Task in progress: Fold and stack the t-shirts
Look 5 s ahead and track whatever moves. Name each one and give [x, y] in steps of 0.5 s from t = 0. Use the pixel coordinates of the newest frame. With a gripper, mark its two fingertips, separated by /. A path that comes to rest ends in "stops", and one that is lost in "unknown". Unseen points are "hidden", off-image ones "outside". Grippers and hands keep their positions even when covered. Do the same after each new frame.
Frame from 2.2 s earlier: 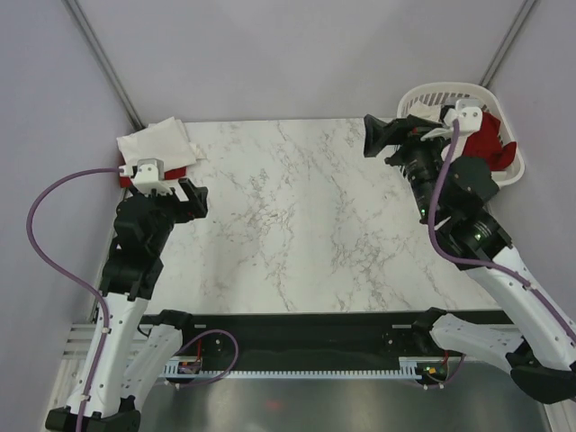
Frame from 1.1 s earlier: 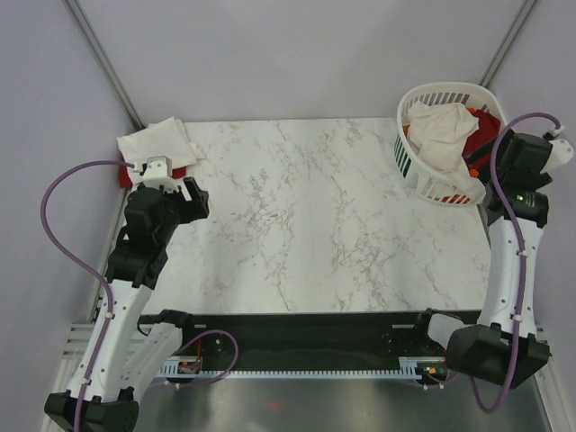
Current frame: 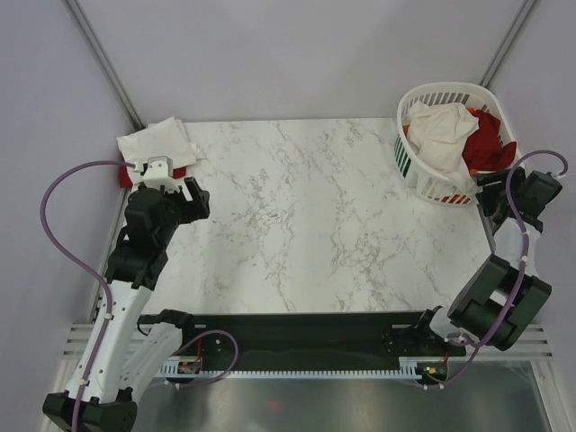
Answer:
cream t-shirt: [441, 142] [441, 133] [426, 128] [364, 186] [358, 198] [360, 195] [355, 191] [330, 182] [293, 184] [290, 193] [289, 193]
robot's left gripper: [179, 195]/[207, 192] [179, 195]/[207, 192] [179, 195]/[208, 192] [179, 196]/[207, 193] [276, 234]/[303, 240] [309, 257]/[333, 260] [331, 256]/[334, 257] [240, 180]/[240, 180] [214, 226]/[214, 226] [209, 225]/[209, 225] [208, 224]/[208, 224]
robot's right gripper: [474, 175]/[477, 193] [472, 183]/[472, 183] [442, 38]/[442, 38] [362, 122]/[384, 134] [374, 164]/[401, 174] [375, 173]/[403, 182] [373, 176]/[400, 186] [370, 177]/[397, 187] [348, 199]/[374, 206] [331, 215]/[355, 221] [339, 223]/[344, 225]

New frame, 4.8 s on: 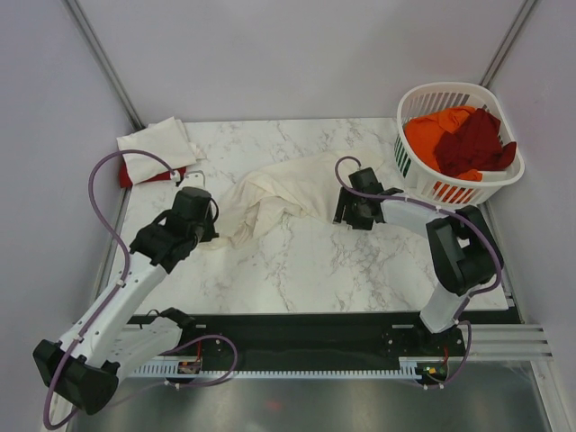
cream t-shirt: [290, 193] [288, 193] [282, 197] [288, 219] [289, 233] [309, 209] stops
robot's left gripper: [208, 225]/[208, 225] [207, 224]/[207, 224] [147, 146]/[147, 146] [61, 179]/[61, 179] [202, 85]/[203, 85] [188, 137]/[218, 133] [231, 235]/[257, 231] [256, 241]/[276, 235] [207, 239]/[227, 224] [230, 263]/[252, 252] [249, 249]/[250, 248]
robot's right gripper: [334, 222]/[353, 227] [336, 211]/[336, 211] [402, 99]/[402, 99] [451, 135]/[451, 135] [367, 107]/[391, 122] [386, 115]/[413, 130] [360, 175]/[388, 183] [362, 172]/[391, 179] [362, 173]/[391, 180] stops

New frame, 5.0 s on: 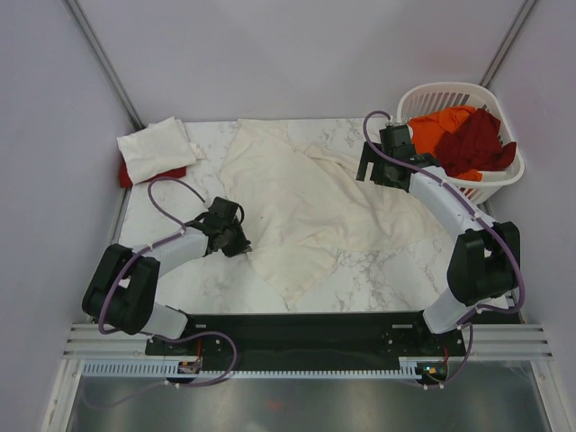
cream t-shirt: [311, 207] [304, 210] [297, 214] stops
robot's left gripper: [249, 249]/[249, 248] [224, 243]/[224, 243] [213, 253]/[213, 253] [212, 255]/[212, 255] [212, 255]/[212, 255] [212, 255]/[212, 255] [213, 255]/[213, 255] [213, 256]/[213, 256] [212, 260]/[212, 260] [203, 268]/[219, 256] [203, 253]/[224, 237]
robot's right gripper: [361, 177]/[390, 182] [359, 181]/[387, 186] [355, 192]/[380, 198] [358, 189]/[374, 193] [370, 192]/[370, 192] [369, 182]/[369, 182] [369, 142]/[369, 142] [372, 135]/[372, 135] [371, 119]/[371, 120] [364, 118]/[381, 128] [356, 123]/[380, 133]

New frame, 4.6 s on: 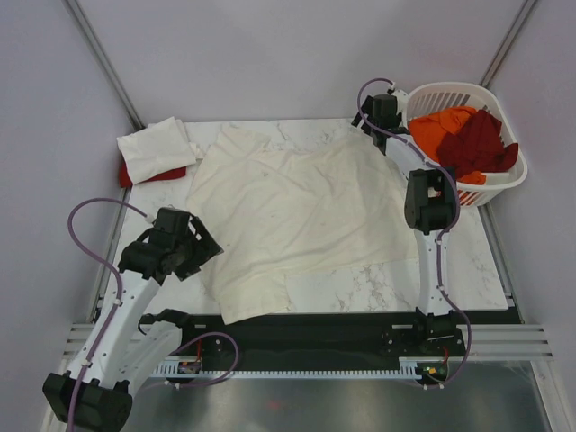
robot's left gripper: [199, 267]/[221, 250] [212, 239]/[232, 224] [222, 211]/[241, 199] [226, 203]/[245, 192] [220, 214]/[239, 204] [219, 209]/[237, 199] [239, 163]/[254, 154] [236, 140]/[250, 130] [234, 115]/[251, 102] [199, 157]/[222, 146] [224, 290]/[249, 279]
robot's right gripper: [360, 119]/[381, 129] [350, 123]/[375, 132] [322, 161]/[342, 167] [356, 159]/[379, 167] [332, 165]/[357, 169] [312, 174]/[338, 175] [313, 157]/[335, 161] [334, 134]/[354, 142] [330, 133]/[352, 139] [328, 129]/[354, 134] [338, 199]/[364, 204]

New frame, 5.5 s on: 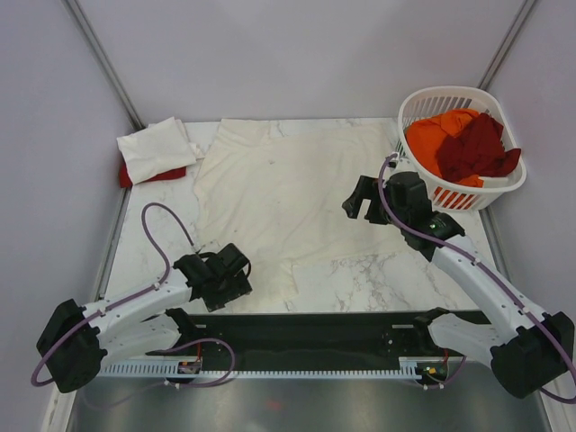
cream t-shirt: [297, 202] [297, 202] [297, 202] [297, 200] [297, 198] [297, 198] [292, 199] [289, 202] [289, 194] [292, 188] [292, 185]
robot's left gripper: [224, 303]/[247, 291] [228, 307]/[243, 300] [240, 301]/[240, 301] [239, 278]/[239, 278] [223, 276]/[223, 276] [222, 276]/[222, 276] [207, 259]/[207, 259] [203, 272]/[203, 272] [218, 231]/[218, 231] [229, 183]/[229, 183] [223, 161]/[223, 161]
robot's right gripper: [343, 205]/[370, 209] [345, 207]/[373, 210] [347, 211]/[376, 214] [386, 225]/[413, 239] [406, 240]/[428, 259] [410, 240]/[420, 249] [403, 240]/[403, 240] [414, 223]/[414, 223] [412, 211]/[412, 211] [412, 188]/[412, 188] [402, 175]/[402, 175]

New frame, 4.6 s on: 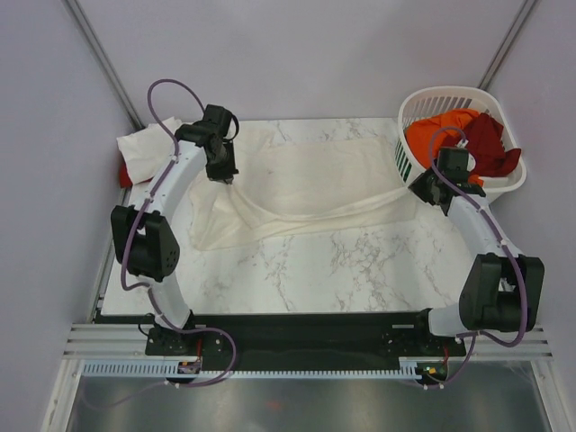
cream t-shirt: [292, 187] [292, 184] [292, 183] [292, 183] [292, 183] [292, 183] [286, 187] [278, 193] stops
robot's left gripper: [231, 182]/[231, 182] [221, 160]/[221, 160] [210, 167]/[231, 167] [190, 202]/[214, 195] [203, 243]/[223, 231] [190, 238]/[209, 223] [194, 232]/[194, 232] [166, 255]/[181, 236] [158, 216]/[181, 198] [161, 230]/[184, 214] [161, 230]/[184, 214]
robot's right gripper: [411, 187]/[411, 187] [396, 172]/[396, 172] [384, 150]/[399, 164] [381, 169]/[405, 186] [366, 206]/[391, 219] [366, 210]/[391, 222] [367, 214]/[393, 225] [355, 218]/[382, 227] [245, 206]/[266, 205] [218, 221]/[236, 220] [214, 216]/[231, 216]

